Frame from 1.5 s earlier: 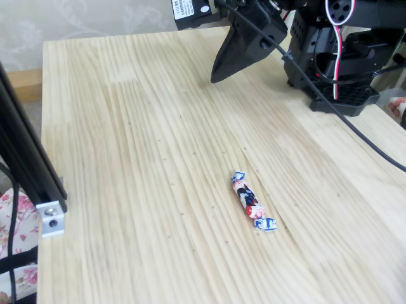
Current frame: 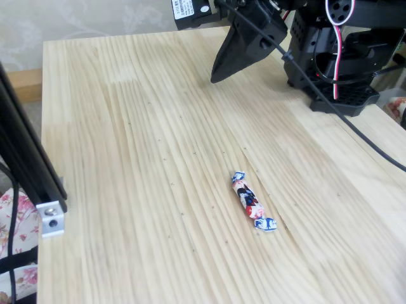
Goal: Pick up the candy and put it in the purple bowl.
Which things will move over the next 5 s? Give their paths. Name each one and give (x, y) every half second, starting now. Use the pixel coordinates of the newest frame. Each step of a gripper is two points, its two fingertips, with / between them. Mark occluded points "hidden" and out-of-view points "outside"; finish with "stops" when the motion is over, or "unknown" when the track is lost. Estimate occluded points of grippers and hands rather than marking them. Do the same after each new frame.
black robot gripper: (212, 80)/(213, 82) (212, 80)/(213, 82) (212, 79)/(213, 82) (211, 76)/(212, 79) (209, 68)/(211, 71) (207, 61)/(209, 63) (221, 97)/(231, 98) (235, 132)/(254, 133) (240, 161)/(267, 161) (231, 178)/(267, 178) (222, 194)/(268, 195)

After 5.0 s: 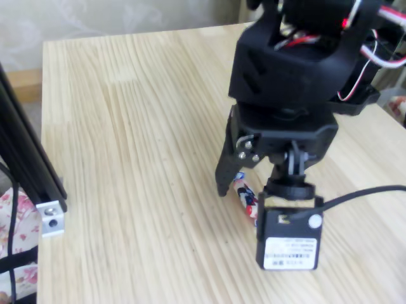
wrapped candy: (251, 201) (257, 200) (263, 199) (370, 184) hidden hidden hidden hidden hidden hidden hidden
black robot gripper: (222, 194)/(268, 195) (236, 196)/(268, 196) (250, 198)/(269, 196) (351, 186)/(379, 177) outside outside outside outside outside (292, 91)/(302, 91) (232, 65)/(237, 66)

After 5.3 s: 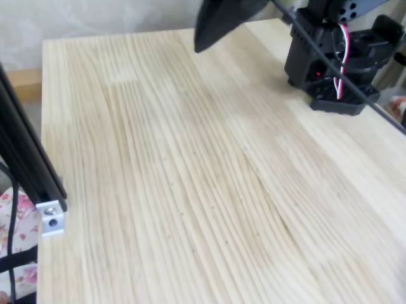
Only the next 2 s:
black robot gripper: (195, 49)/(198, 52) (206, 63)/(208, 66) (216, 77)/(218, 79) (220, 82)/(222, 85) (220, 82)/(222, 85)

